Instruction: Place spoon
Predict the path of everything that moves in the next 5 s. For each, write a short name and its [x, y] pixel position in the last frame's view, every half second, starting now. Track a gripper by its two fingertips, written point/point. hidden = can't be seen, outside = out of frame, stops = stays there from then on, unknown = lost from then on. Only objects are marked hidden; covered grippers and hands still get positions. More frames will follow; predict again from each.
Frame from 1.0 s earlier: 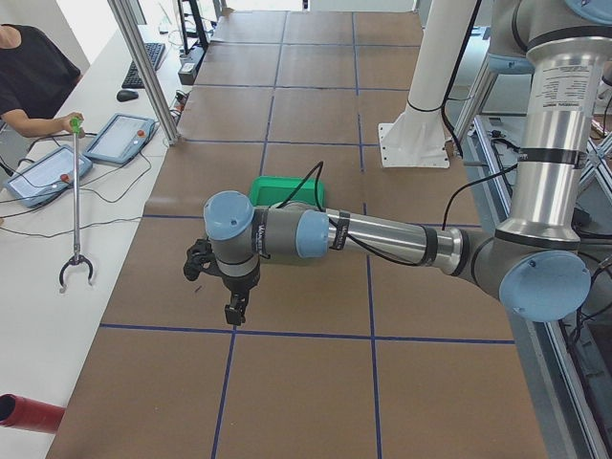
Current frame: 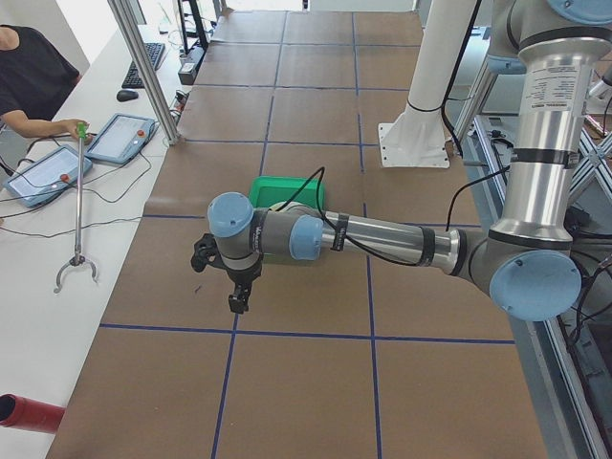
yellow plastic spoon: hidden hidden [292, 218] [292, 218] [292, 218] [291, 216] [289, 208] [287, 200] [285, 194] stops
robot gripper: [237, 314]/[240, 309] [252, 267]/[255, 263] [265, 230]/[267, 226] [271, 227]/[274, 225] [277, 223]/[282, 224] [282, 219]/[287, 221] [281, 210]/[286, 211] [281, 201]/[285, 201] [280, 195]/[284, 194] [281, 196]/[285, 194] [264, 206]/[267, 203]

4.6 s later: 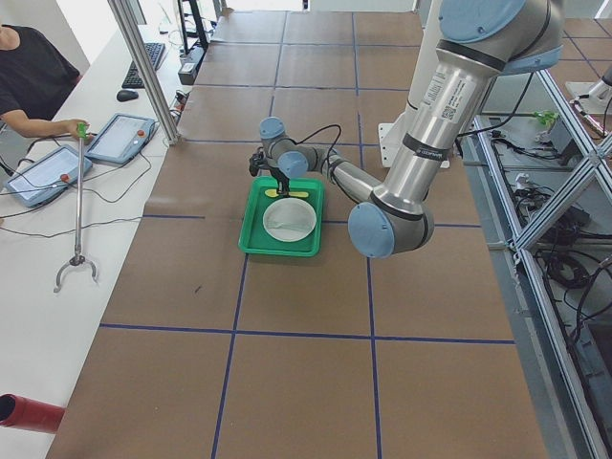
robot gripper: [281, 196]/[285, 194] [259, 208]/[262, 205] [238, 220]/[239, 216] [224, 241]/[225, 236] [227, 279]/[229, 274] [230, 317]/[233, 313] [232, 336]/[235, 332] [241, 342]/[243, 337] [251, 347]/[253, 342] [261, 352]/[263, 346] [258, 349]/[260, 343]

